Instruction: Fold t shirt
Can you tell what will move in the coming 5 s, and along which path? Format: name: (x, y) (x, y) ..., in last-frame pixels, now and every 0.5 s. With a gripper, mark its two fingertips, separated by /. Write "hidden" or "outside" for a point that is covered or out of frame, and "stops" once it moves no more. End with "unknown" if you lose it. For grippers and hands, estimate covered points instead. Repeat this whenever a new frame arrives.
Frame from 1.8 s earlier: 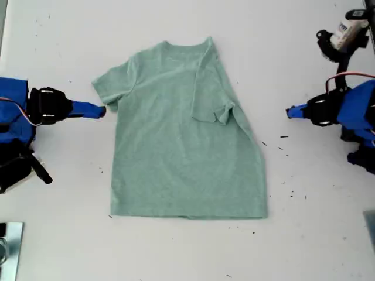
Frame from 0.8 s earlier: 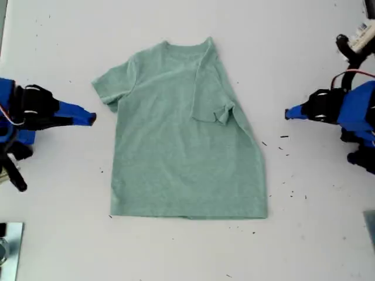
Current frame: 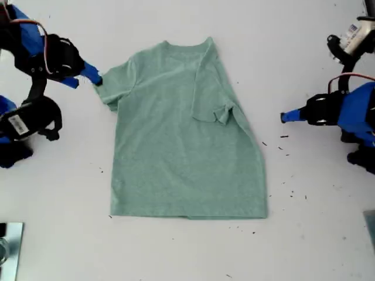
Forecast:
green t-shirt: (182, 137) (182, 137) (182, 137) (183, 137) (184, 138) (185, 139) (187, 141) (187, 142) stops
robot's left gripper: (84, 85)/(98, 84) (89, 80)/(108, 77) (91, 96)/(107, 92) (109, 101)/(109, 101) (118, 74)/(119, 74) (164, 81)/(164, 81) (179, 95)/(190, 98) (118, 111)/(118, 111) (95, 127)/(95, 127) stops
robot's right gripper: (293, 117)/(288, 117) (292, 120)/(287, 120) (292, 124)/(286, 124) (292, 126)/(288, 126) (292, 126)/(288, 126) (292, 128)/(288, 128) (292, 129)/(288, 130) (292, 130)/(291, 130) (301, 134)/(295, 136) (290, 176)/(262, 182) (277, 187)/(254, 190)

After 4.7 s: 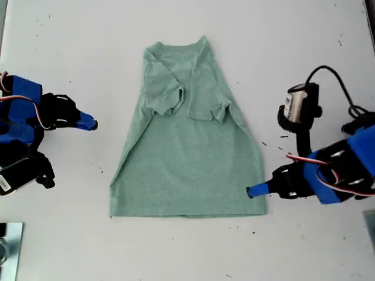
green t-shirt: (187, 142) (192, 144) (199, 145) (192, 141) (189, 143) (189, 143) (189, 143) (189, 143) (189, 143) (183, 145) (185, 142)
robot's left gripper: (95, 127)/(95, 127) (96, 128)/(96, 128) (96, 128)/(96, 128) (96, 128)/(96, 128) (96, 128)/(96, 128) (96, 127)/(96, 127) (106, 175)/(110, 176) (113, 182)/(131, 187) (125, 205)/(140, 210) (113, 207)/(114, 207) (150, 196)/(151, 196)
robot's right gripper: (283, 185)/(258, 189) (274, 187)/(269, 187) (283, 176)/(282, 176) (223, 182)/(221, 182) (226, 194)/(208, 204) (298, 129)/(295, 130) (304, 122)/(302, 122) (302, 121)/(300, 121) stops

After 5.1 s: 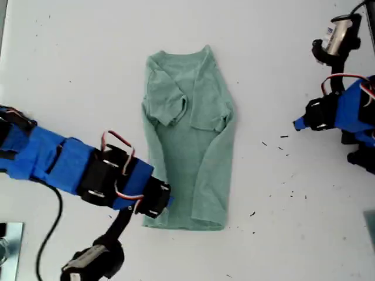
green t-shirt: (187, 140) (191, 141) (191, 141) (191, 141) (191, 141) (191, 141) (189, 135) (187, 127) (183, 115) (174, 86) (174, 82)
robot's left gripper: (166, 203)/(166, 203) (172, 204)/(182, 212) (106, 171)/(107, 171) (98, 171)/(109, 172) (148, 207)/(165, 218) (152, 216)/(168, 227) (164, 219)/(165, 220) (167, 242)/(168, 243) (179, 131)/(179, 131) (168, 85)/(181, 85) (108, 55)/(116, 47)
robot's right gripper: (301, 123)/(299, 123) (301, 123)/(299, 123) (301, 124)/(299, 124) (290, 128)/(283, 129) (245, 171)/(222, 183) (239, 196)/(218, 207) (229, 209)/(227, 210) (218, 209)/(217, 210) (212, 108)/(210, 109) (191, 52)/(173, 55) (229, 20)/(220, 17)

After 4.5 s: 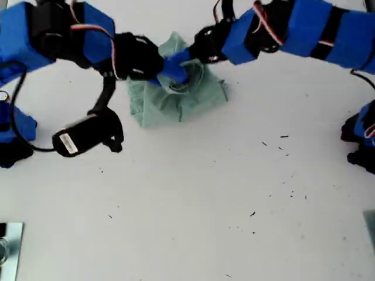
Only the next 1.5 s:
robot's left gripper: (165, 79)/(179, 77) (107, 58)/(115, 50) (100, 104)/(101, 103) (103, 131)/(105, 131)
robot's right gripper: (190, 42)/(171, 44) (231, 22)/(222, 19) (283, 86)/(281, 86) (292, 112)/(290, 112)

